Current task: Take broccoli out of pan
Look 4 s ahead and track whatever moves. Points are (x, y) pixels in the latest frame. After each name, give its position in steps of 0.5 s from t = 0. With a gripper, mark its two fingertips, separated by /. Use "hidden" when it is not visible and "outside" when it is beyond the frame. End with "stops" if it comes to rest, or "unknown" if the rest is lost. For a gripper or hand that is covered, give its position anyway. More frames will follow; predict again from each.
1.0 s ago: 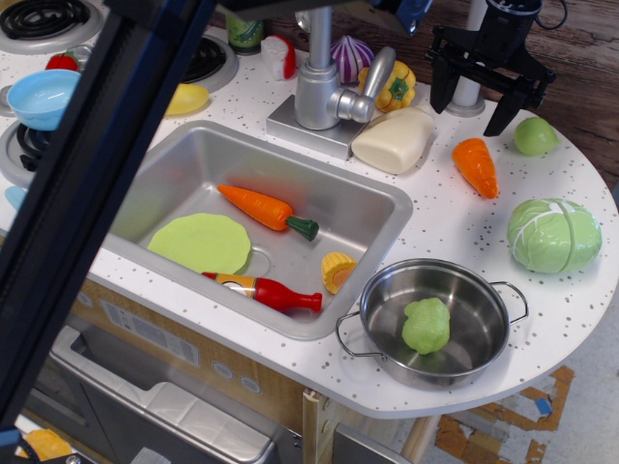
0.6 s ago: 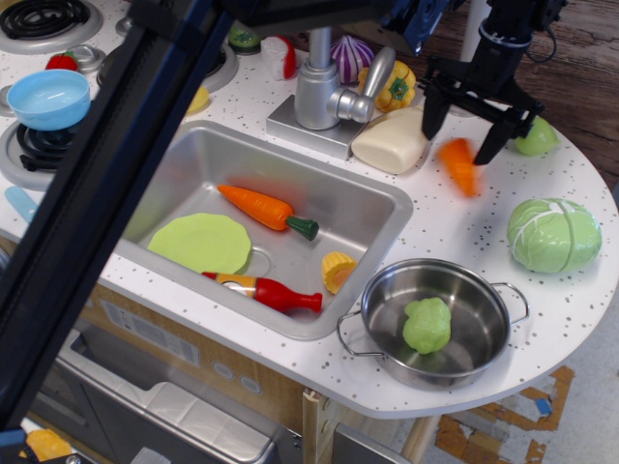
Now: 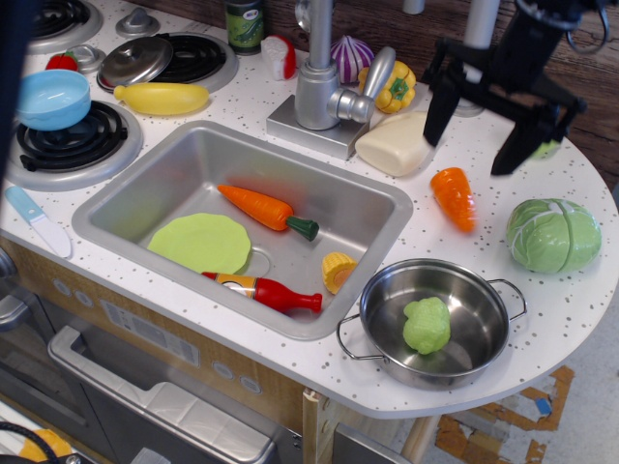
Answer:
green broccoli: (427, 325) (427, 325) (427, 325) (424, 323) (421, 321) (423, 266) (423, 194) (432, 221) (430, 241)
stemless orange carrot: (454, 197) (438, 190) (440, 199) (439, 195) (437, 191) (443, 202) (448, 203) (437, 201) (433, 204)
black gripper: (431, 144)/(498, 174) (429, 237)/(508, 262) (410, 315)/(488, 335) (400, 321)/(467, 339) (391, 327)/(446, 342) (393, 271)/(448, 286) (395, 201)/(446, 216) (404, 228)/(455, 241) (398, 249)/(458, 265)

